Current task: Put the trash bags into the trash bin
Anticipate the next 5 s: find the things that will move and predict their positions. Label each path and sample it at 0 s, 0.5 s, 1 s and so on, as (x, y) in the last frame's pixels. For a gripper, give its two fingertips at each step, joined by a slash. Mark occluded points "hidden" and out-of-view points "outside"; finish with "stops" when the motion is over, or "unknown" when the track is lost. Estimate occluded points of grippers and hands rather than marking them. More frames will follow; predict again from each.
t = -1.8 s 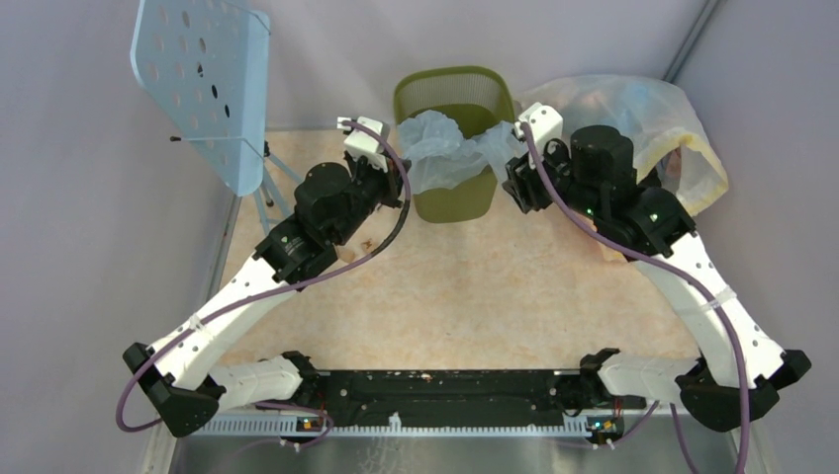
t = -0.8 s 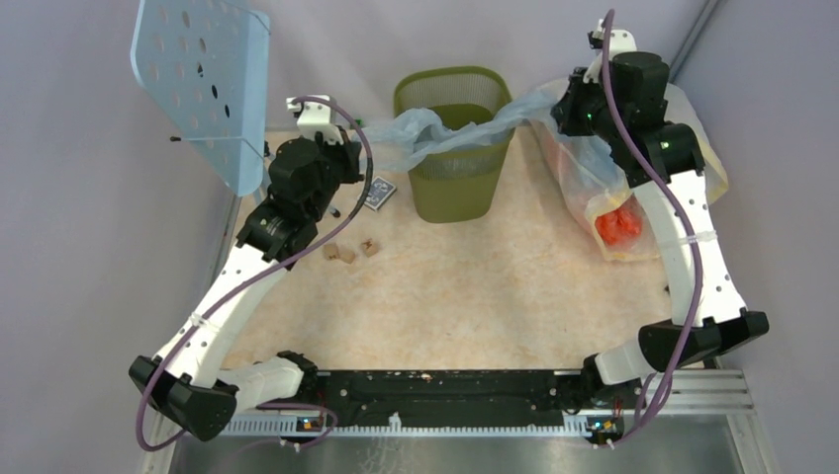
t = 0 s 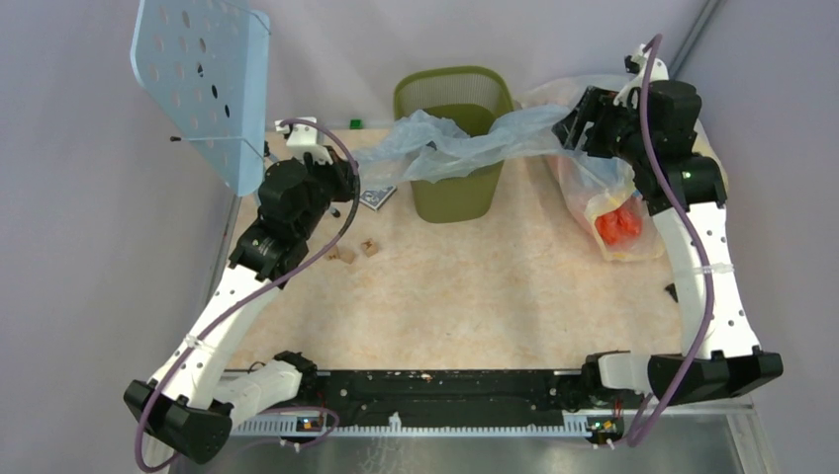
translucent blue trash bag: (461, 144) (462, 143) (460, 147) (459, 146) (457, 143) (460, 147) (462, 177) (458, 217) (457, 232) (453, 241) (448, 244)
olive green trash bin: (454, 144) (454, 144) (454, 144) (454, 144) (454, 144) (458, 148) (461, 175) (458, 210) (457, 219) stops
robot's left gripper: (354, 162)/(354, 162) (352, 161)/(352, 161) (359, 163)/(359, 163) (372, 160)/(372, 160) (361, 137)/(387, 134) (386, 134)/(406, 134) (392, 156)/(408, 156) (376, 196)/(393, 198) (354, 208)/(377, 211) (342, 221)/(350, 221) (344, 224)/(344, 224)
robot's right gripper: (555, 126)/(585, 130) (557, 139)/(566, 140) (552, 141)/(558, 142) (527, 131)/(540, 135) (515, 108)/(538, 115) (506, 114)/(520, 123) (518, 137)/(531, 146) (522, 200)/(538, 208) (546, 211)/(578, 213) (571, 188)/(605, 179) (512, 194)/(524, 172)

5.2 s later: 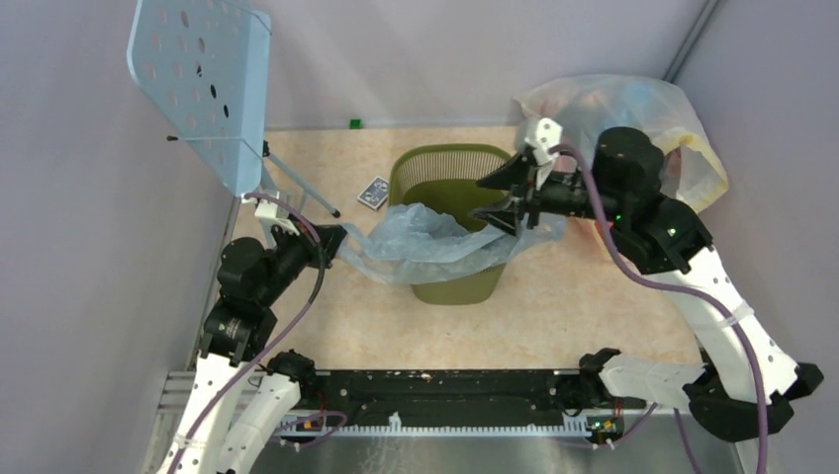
translucent blue trash bag: (446, 245) (439, 245) (437, 245) (443, 238) (455, 221) (457, 197) stops
robot's left gripper: (346, 226)/(346, 226) (347, 227)/(347, 227) (347, 226)/(347, 226) (350, 223)/(350, 223) (361, 215)/(361, 215) (368, 205)/(368, 205) (371, 208)/(371, 208) (381, 217)/(381, 217) (380, 216)/(380, 216) (379, 218)/(379, 218) (383, 223)/(383, 223)
robot's right gripper: (469, 210)/(476, 184) (447, 245)/(449, 222) (457, 259)/(458, 231) (456, 230)/(456, 230) (456, 166)/(456, 166) (453, 128)/(453, 128) (457, 130)/(457, 130) (469, 127)/(482, 125) (472, 138)/(502, 120) (523, 139)/(524, 139) (522, 192)/(524, 191)

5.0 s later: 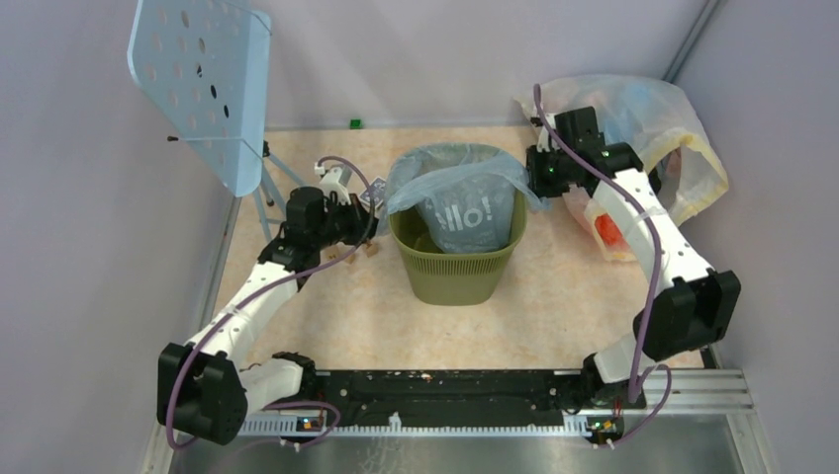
robot's left gripper: (384, 224)/(384, 224) (368, 225)/(381, 225) (358, 221)/(379, 227) (366, 215)/(385, 229) (378, 219)/(379, 220) (376, 231)/(376, 231) (379, 240)/(379, 240) (378, 238)/(378, 238) (380, 242)/(380, 242) (382, 262)/(382, 262) (388, 265)/(388, 265)
robot's right gripper: (521, 195)/(525, 195) (536, 174)/(565, 176) (535, 181)/(553, 178) (525, 186)/(534, 182) (527, 196)/(528, 196) (524, 215)/(524, 215) (525, 219)/(525, 219) (530, 231)/(530, 230) (519, 257)/(519, 257) (521, 256)/(521, 256) (537, 252)/(543, 252)

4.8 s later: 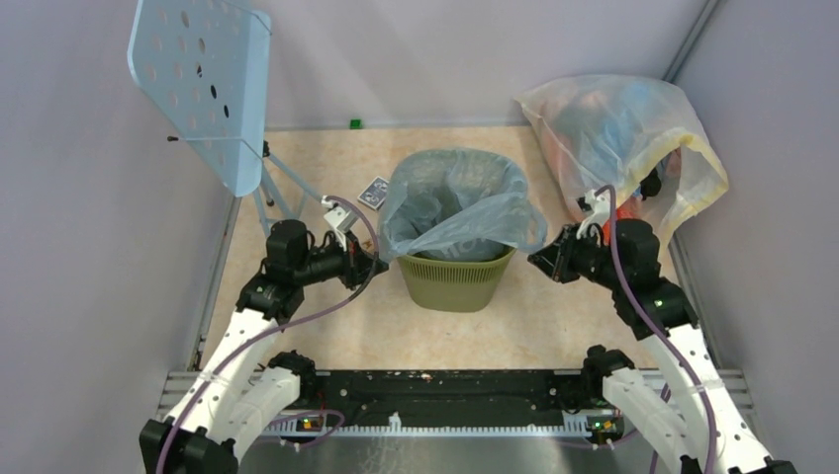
robot's left gripper: (388, 265)/(388, 265) (384, 263)/(384, 263) (384, 263)/(384, 263) (384, 262)/(384, 262) (384, 262)/(384, 262) (383, 260)/(383, 260) (391, 265)/(391, 265) (394, 276)/(394, 276) (392, 271)/(392, 271) (367, 259)/(381, 264) (371, 247)/(389, 247)
robot's right gripper: (530, 255)/(532, 255) (547, 239)/(557, 245) (545, 229)/(552, 249) (529, 241)/(530, 251) (528, 239)/(528, 240) (523, 264)/(523, 265) (529, 256)/(529, 256) (519, 263)/(519, 263) (526, 259)/(527, 259) (544, 241)/(561, 248) (526, 224)/(544, 228)

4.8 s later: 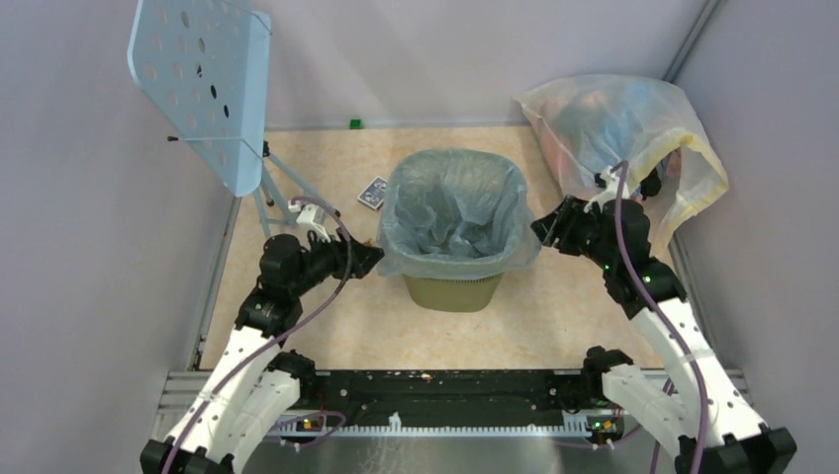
robot's left gripper: (366, 249)/(383, 250) (379, 244)/(392, 242) (391, 241)/(391, 241) (392, 247)/(396, 247) (361, 248)/(383, 244) (360, 248)/(382, 246) (371, 253)/(391, 253) stops
robot's right gripper: (534, 223)/(552, 227) (529, 219)/(538, 221) (526, 229)/(526, 230) (519, 242)/(520, 242) (560, 203)/(571, 205) (491, 178)/(491, 178) (454, 232)/(454, 231) (448, 264)/(448, 263) (448, 282)/(449, 282) (450, 281)/(451, 281) (444, 244)/(445, 243)

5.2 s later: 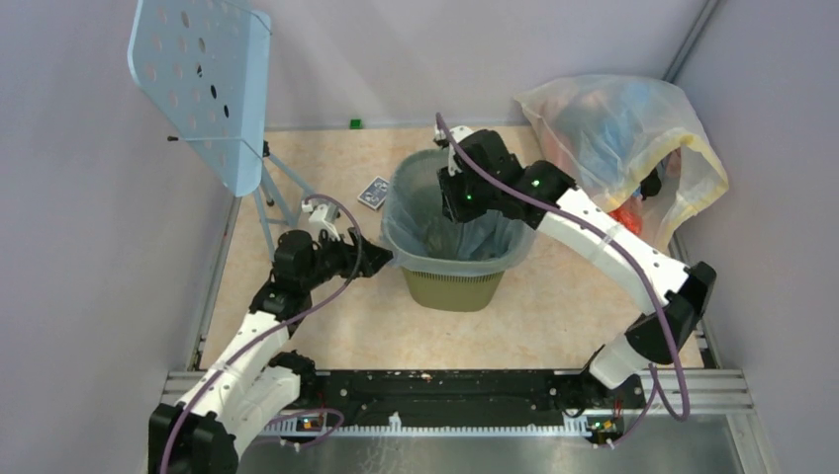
translucent blue trash bag: (458, 212) (458, 212) (457, 209) (453, 190) (458, 164) stops
olive green trash bin: (456, 229) (456, 229) (455, 226) (453, 209) (457, 185) stops
robot's left gripper: (371, 252)/(391, 252) (362, 257)/(387, 260) (384, 287)/(404, 289) (397, 265)/(418, 265) (384, 220)/(409, 220) (355, 234)/(384, 237) (342, 258)/(372, 257) (326, 257)/(358, 252) (315, 229)/(351, 228) stops
robot's right gripper: (444, 212)/(450, 209) (507, 185)/(542, 181) (503, 212)/(528, 211) (496, 172)/(517, 175) (487, 146)/(521, 148) (540, 174)/(580, 171) (532, 256)/(566, 253) (550, 236)/(584, 241) (561, 233)/(597, 237) (559, 225)/(595, 227) (558, 226)/(594, 227)

